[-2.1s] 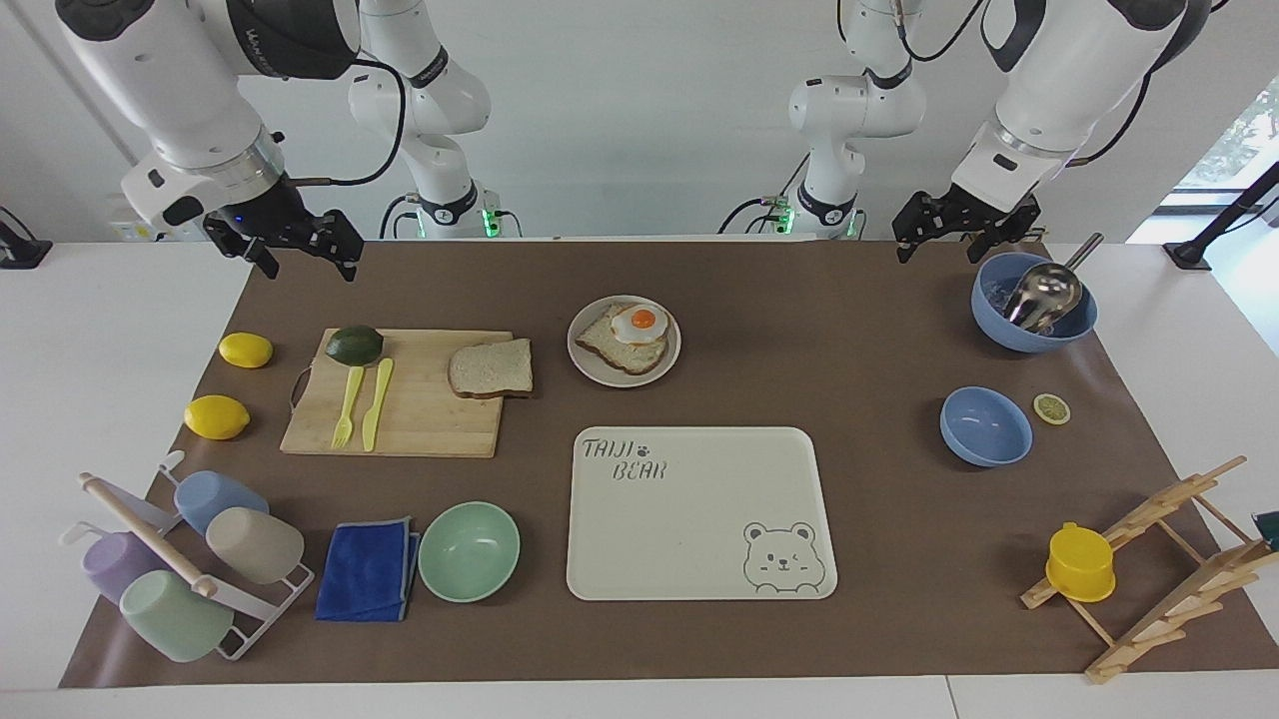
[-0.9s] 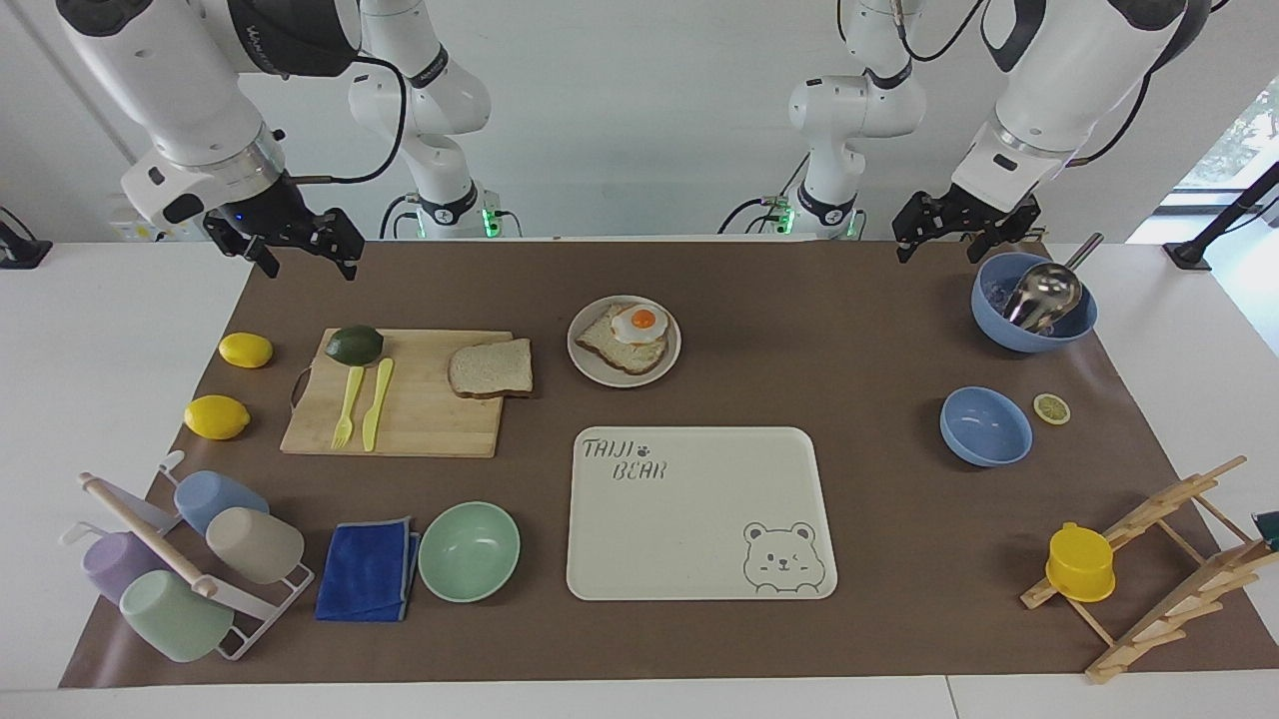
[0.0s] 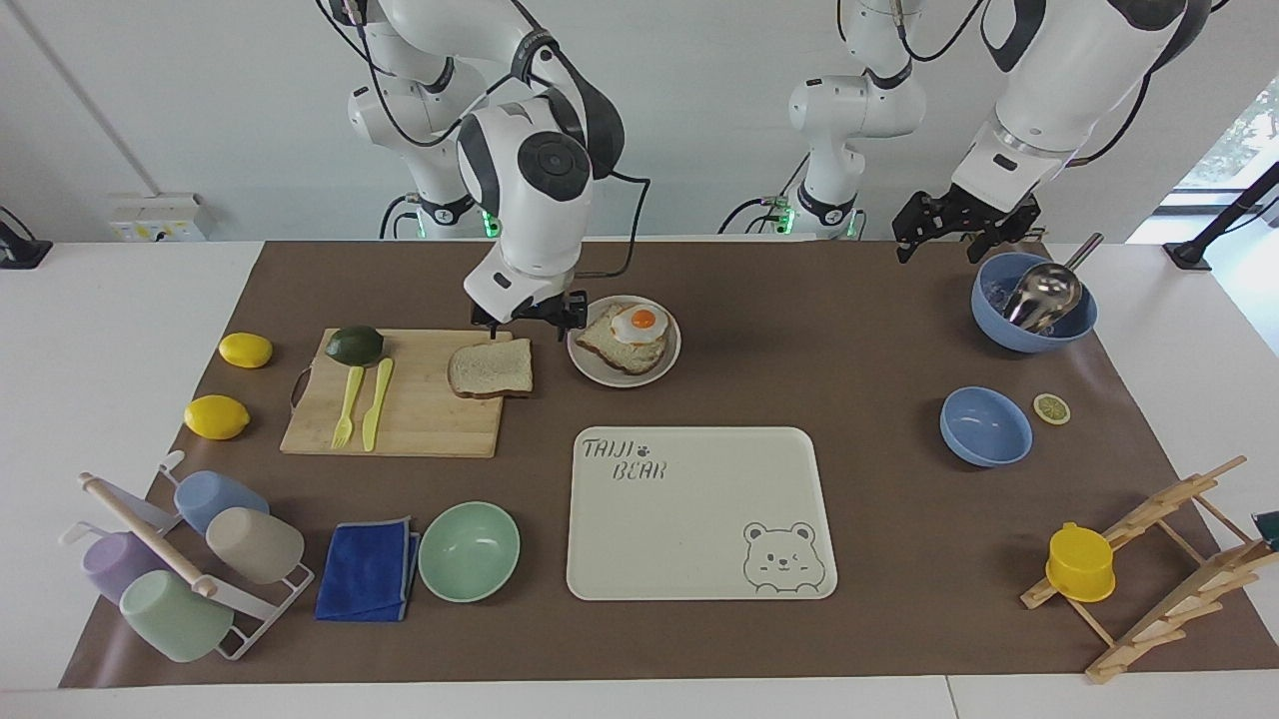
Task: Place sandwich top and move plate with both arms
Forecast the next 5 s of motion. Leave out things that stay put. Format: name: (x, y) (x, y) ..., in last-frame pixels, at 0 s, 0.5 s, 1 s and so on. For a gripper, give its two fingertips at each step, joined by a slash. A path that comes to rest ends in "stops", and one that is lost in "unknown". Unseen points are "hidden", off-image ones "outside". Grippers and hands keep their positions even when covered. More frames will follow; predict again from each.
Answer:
plain bread slice: (490, 367) (490, 367) (490, 367) (490, 367) (490, 367) (495, 367) (520, 362) (596, 342) (615, 336) (621, 338) (626, 342)
robot's right gripper: (495, 332)/(556, 335) (527, 347)/(579, 353) (508, 359)/(557, 365) (499, 357)/(547, 363) (500, 357)/(539, 361) (511, 354)/(525, 355) (548, 331)/(553, 332) (617, 311)/(622, 311) (634, 309)/(638, 309) (643, 309)/(649, 310) (626, 301)/(668, 306)

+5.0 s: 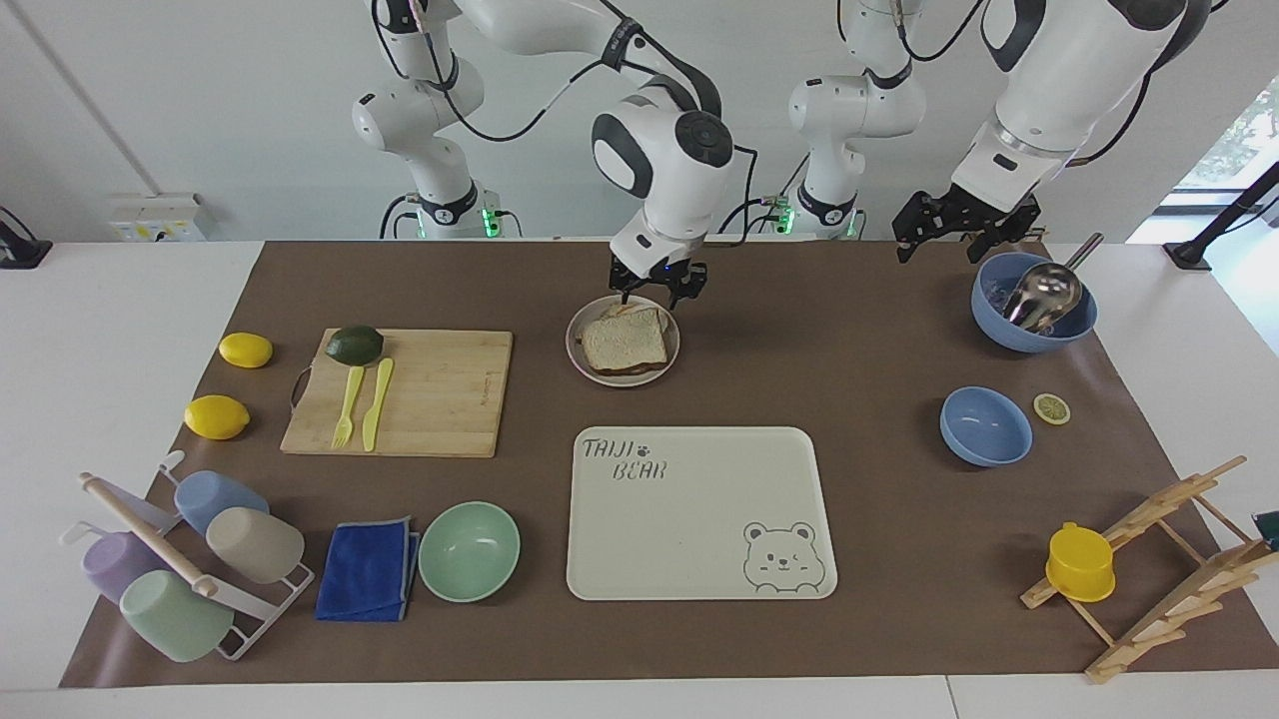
robot's left gripper: (907, 256)/(972, 255) (907, 256)/(972, 255) (907, 256)/(972, 255) (906, 256)/(972, 255) (897, 256)/(962, 257) (814, 293)/(876, 301) (720, 341)/(774, 352) (689, 350)/(739, 357) (675, 342)/(720, 347) (674, 344)/(706, 347) (672, 344)/(700, 346)
robot's right gripper: (626, 301)/(668, 306) (528, 309)/(589, 320) (368, 268)/(438, 275) (325, 272)/(396, 278) (296, 278)/(368, 282) (276, 284)/(347, 287) (264, 283)/(335, 286) stops

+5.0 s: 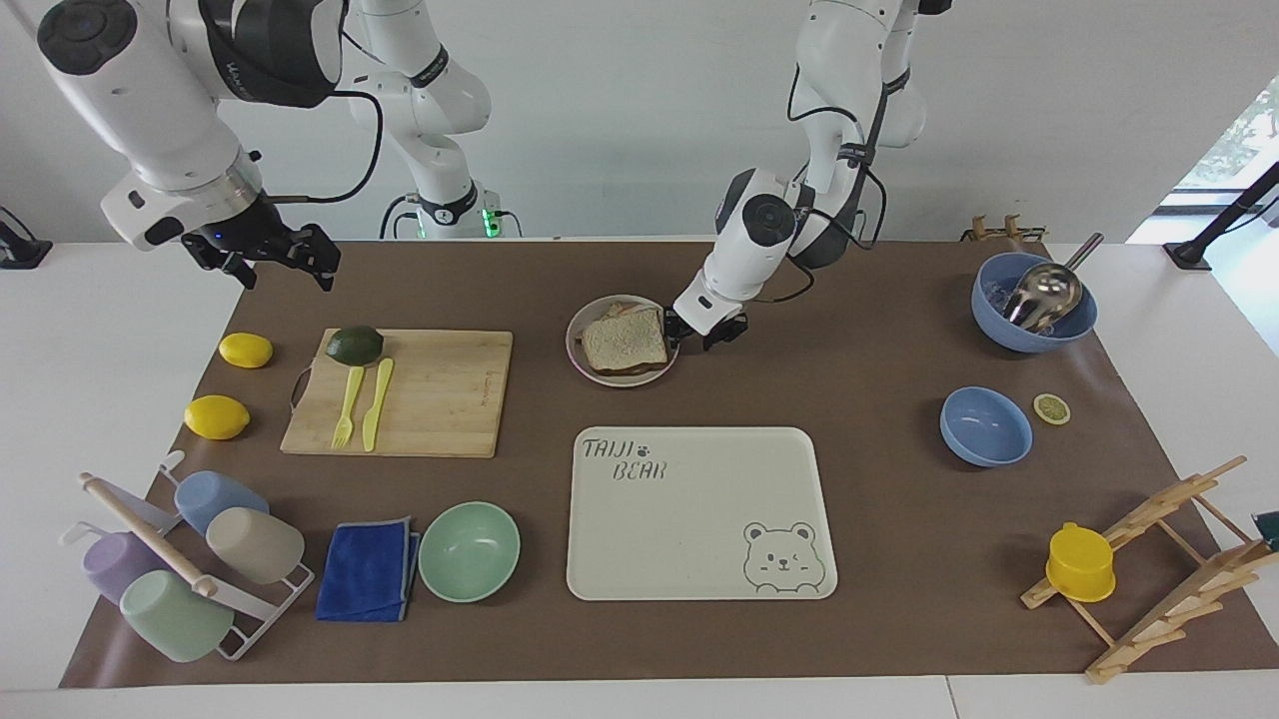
plain bread slice: (626, 342) (626, 342) (626, 343) (626, 346) (635, 352) (664, 378) (696, 438) (697, 489) (697, 500) (696, 504) (694, 510)
round beige plate: (624, 342) (624, 342) (624, 342) (624, 344) (633, 349) (661, 374) (690, 431) (691, 482) (691, 495) stops
bread slice with fried egg: (624, 340) (624, 340) (624, 340) (624, 342) (632, 348) (659, 373) (688, 429) (690, 480) (690, 492) stops
robot's left gripper: (672, 344)/(700, 346) (665, 341)/(692, 343) (666, 346)/(685, 348) (671, 346)/(674, 346) (680, 351)/(682, 351) (717, 358)/(719, 358) (753, 423)/(756, 423) (751, 479)/(754, 479) (752, 482)/(754, 482) (755, 484)/(786, 483) (841, 446)/(897, 444)

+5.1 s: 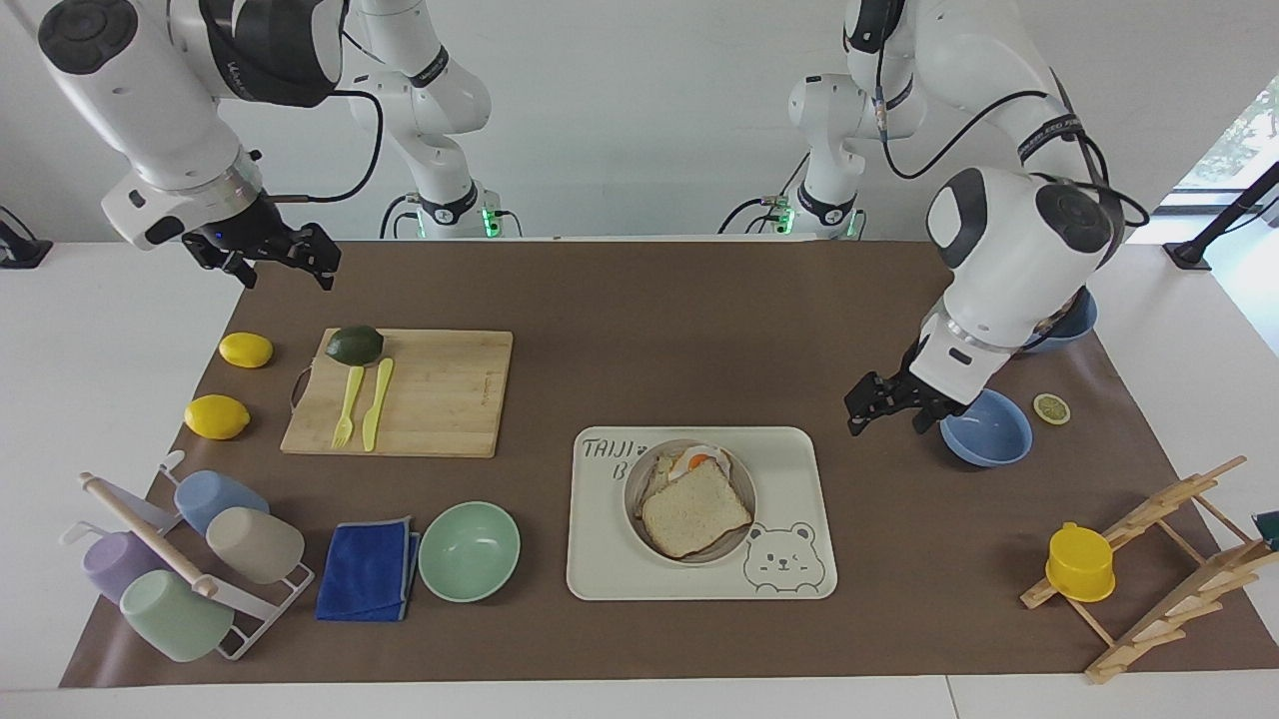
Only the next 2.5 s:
robot's left gripper: (854, 434)/(913, 432) (906, 334)/(970, 330) (902, 275)/(965, 271) (910, 261)/(974, 259) (917, 242)/(984, 240) (918, 247)/(984, 246)

